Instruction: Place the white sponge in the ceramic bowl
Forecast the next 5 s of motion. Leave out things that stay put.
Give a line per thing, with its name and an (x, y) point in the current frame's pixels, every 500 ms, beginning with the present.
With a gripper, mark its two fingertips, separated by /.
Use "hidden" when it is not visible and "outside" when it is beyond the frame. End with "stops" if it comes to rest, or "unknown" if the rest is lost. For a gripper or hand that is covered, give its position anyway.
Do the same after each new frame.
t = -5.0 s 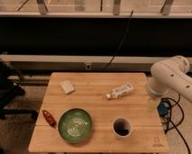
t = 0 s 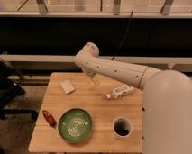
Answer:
robot's right gripper: (96, 86)/(84, 73) (95, 86)/(83, 74) (94, 87)/(81, 76) (92, 89)/(80, 78) (91, 91)/(78, 81) (89, 90)/(76, 81) (87, 89)/(73, 82) (85, 90)/(70, 84) (83, 91)/(69, 85) (84, 91)/(69, 86) (81, 90)/(65, 85)

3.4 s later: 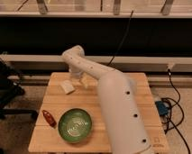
white sponge: (68, 87) (68, 87) (68, 87) (68, 87) (68, 87) (68, 87) (68, 87) (67, 87) (67, 88) (65, 88) (62, 88)
robot's right gripper: (86, 90)/(71, 83) (84, 91)/(69, 85) (84, 91)/(69, 86) (82, 90)/(67, 85) (77, 90)/(62, 85) (75, 89)/(59, 86) (75, 89)/(58, 87) (73, 90)/(61, 89) (67, 90)/(66, 90) (65, 90)/(64, 90) (62, 90)/(61, 90)

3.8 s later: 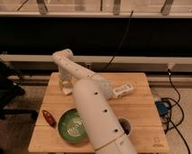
white sponge: (67, 88) (65, 88) (63, 88) (62, 89) (65, 91) (69, 97) (72, 103) (77, 110) (81, 115) (79, 119) (79, 121)
robot's right gripper: (70, 91)/(64, 90) (66, 90)/(65, 90) (63, 90)/(62, 90) (63, 91)/(62, 91) (67, 93)/(65, 93) (70, 97)/(69, 97) (73, 103)/(72, 104) (79, 111)/(78, 111) (82, 115)/(81, 115) (80, 118)/(78, 118) (82, 120)/(76, 121)

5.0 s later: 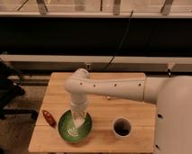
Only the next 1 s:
robot's right gripper: (82, 120)/(76, 121) (87, 120)/(67, 124) (87, 120)/(65, 125)

